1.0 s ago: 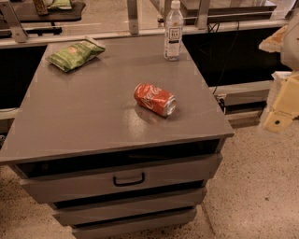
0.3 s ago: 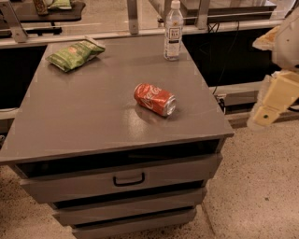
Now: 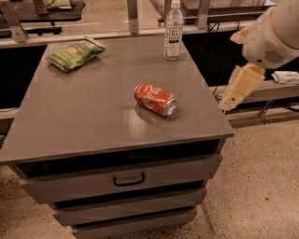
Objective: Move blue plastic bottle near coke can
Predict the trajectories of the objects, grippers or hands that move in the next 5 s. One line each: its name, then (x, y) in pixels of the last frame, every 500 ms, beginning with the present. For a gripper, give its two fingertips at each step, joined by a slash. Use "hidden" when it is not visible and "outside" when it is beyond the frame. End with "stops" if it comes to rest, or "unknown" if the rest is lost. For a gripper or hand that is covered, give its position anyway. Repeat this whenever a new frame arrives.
clear plastic water bottle: (173, 32) (173, 32) (173, 32) (173, 32) (173, 32) (173, 32) (173, 32) (173, 32) (173, 31) (178, 29) (180, 29)
robot gripper with yellow fingers: (222, 108)/(231, 38) (192, 81)/(208, 25) (181, 71)/(200, 20) (170, 68)/(196, 23) (162, 62)/(193, 25) (161, 56)/(194, 27) (160, 49)/(194, 28) (158, 42)/(181, 27) (160, 37)/(171, 29) (165, 36)/(176, 27) (168, 36)/(178, 27)

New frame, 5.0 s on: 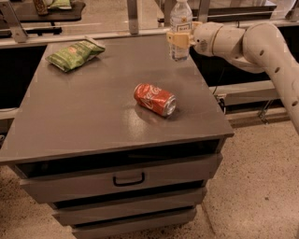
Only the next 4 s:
clear plastic water bottle: (180, 29) (178, 38) (174, 48) (171, 58) (167, 65) (167, 68) stops
robot gripper with yellow fingers: (168, 36)/(178, 27) (164, 45)/(174, 35) (161, 56)/(171, 44) (159, 67)/(167, 53) (156, 77)/(164, 60) (155, 84)/(165, 59) (158, 95)/(172, 57) (174, 96)/(187, 54) (198, 88)/(215, 46)

